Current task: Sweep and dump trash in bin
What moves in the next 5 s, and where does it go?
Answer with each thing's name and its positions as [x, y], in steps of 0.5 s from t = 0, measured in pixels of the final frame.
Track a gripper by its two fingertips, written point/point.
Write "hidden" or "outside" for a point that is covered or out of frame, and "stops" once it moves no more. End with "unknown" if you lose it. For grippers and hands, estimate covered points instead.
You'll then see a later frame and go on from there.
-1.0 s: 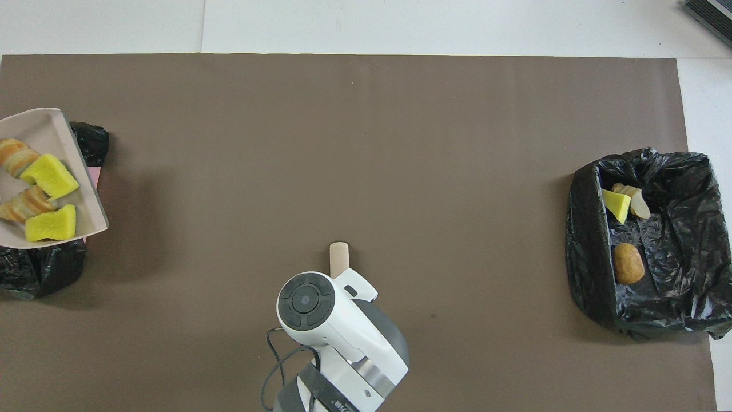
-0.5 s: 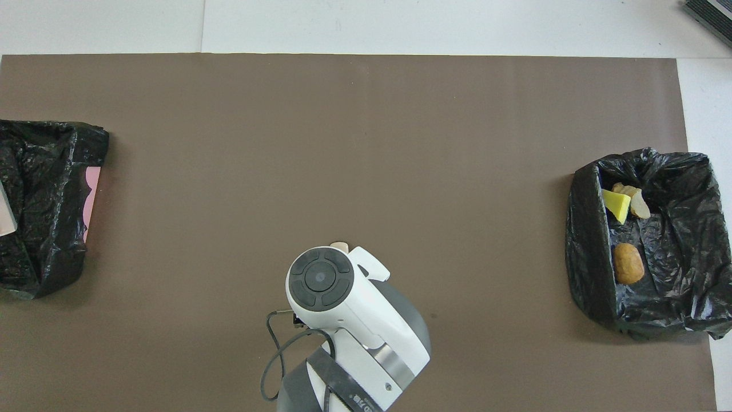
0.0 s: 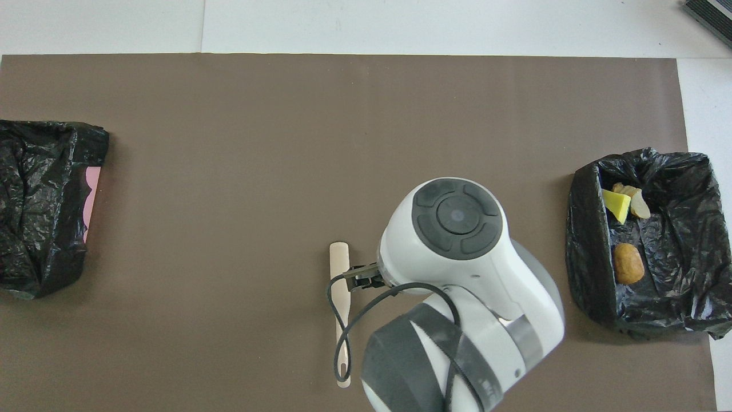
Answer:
beige dustpan: hidden hidden hidden hidden [66, 167] [168, 147] [257, 138] [302, 127] [325, 126] [340, 130] [340, 130]
robot's left gripper: outside outside outside outside outside [126, 206]/[112, 197] [254, 191]/[239, 189] [305, 178]/[291, 178] [336, 174]/[322, 174] [346, 176]/[332, 176] [352, 166]/[308, 166]
robot's right gripper: [417, 272]/[365, 283] [523, 201]/[471, 215] [639, 169]/[581, 177] [696, 178]/[634, 180] [701, 189]/[639, 192] stops

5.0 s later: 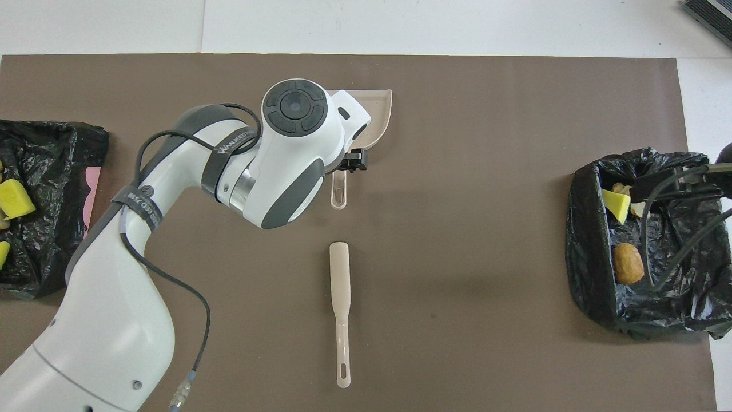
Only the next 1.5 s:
robot's left gripper: [348, 165]/[304, 165] [256, 170]/[203, 164] [154, 194]/[89, 186] [92, 209]/[20, 203]

